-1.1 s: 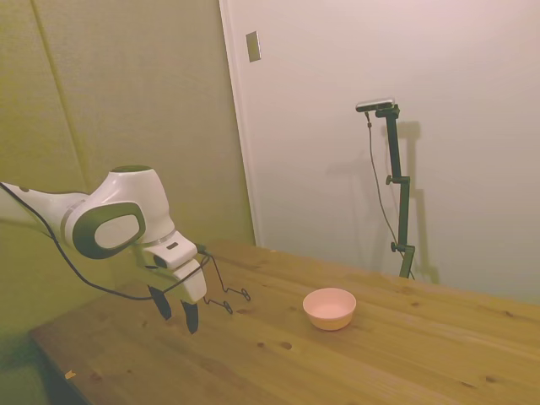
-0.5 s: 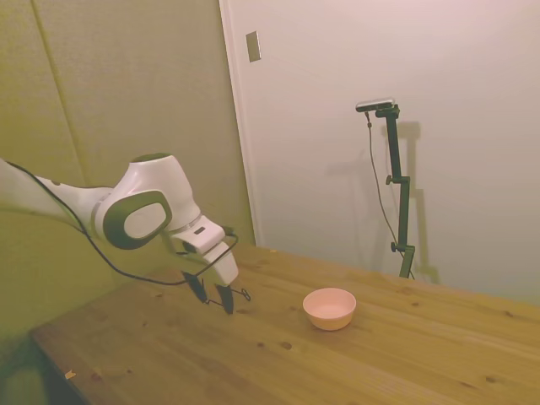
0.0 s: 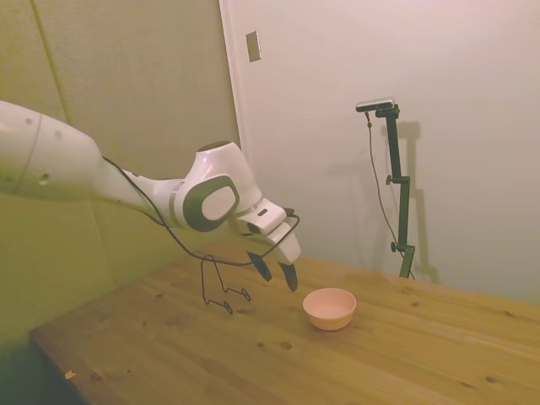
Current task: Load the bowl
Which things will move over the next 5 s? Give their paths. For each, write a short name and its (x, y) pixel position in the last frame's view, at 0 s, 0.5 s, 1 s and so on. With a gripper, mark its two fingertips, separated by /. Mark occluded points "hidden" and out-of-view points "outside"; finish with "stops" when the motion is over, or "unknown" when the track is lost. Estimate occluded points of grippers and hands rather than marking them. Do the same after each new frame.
pink bowl: (330, 309) (330, 309) (330, 309) (330, 309) (328, 310) (303, 299) (265, 279) (226, 259) (223, 265) (221, 272) (222, 278)
gripper: (295, 288)/(272, 279) (316, 295)/(294, 285) (324, 307)/(304, 296) (320, 309)/(305, 300) (317, 309)/(310, 305) (310, 296)/(310, 296) (257, 258)/(257, 258) (217, 247)/(217, 247) (213, 255)/(213, 255) (209, 258)/(209, 258) (210, 265)/(210, 265)

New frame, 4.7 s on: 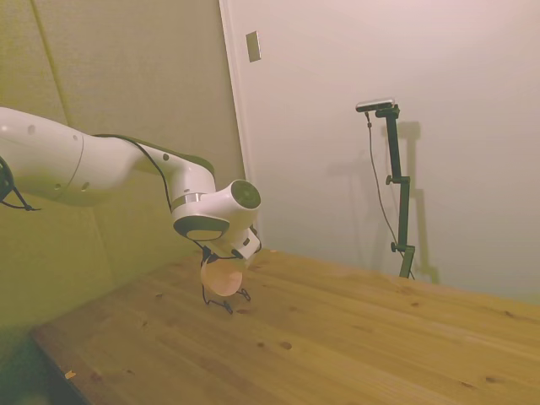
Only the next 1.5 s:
gripper: (210, 261)/(210, 261) (210, 267)/(210, 267) (211, 267)/(210, 266) (224, 266)/(212, 256)

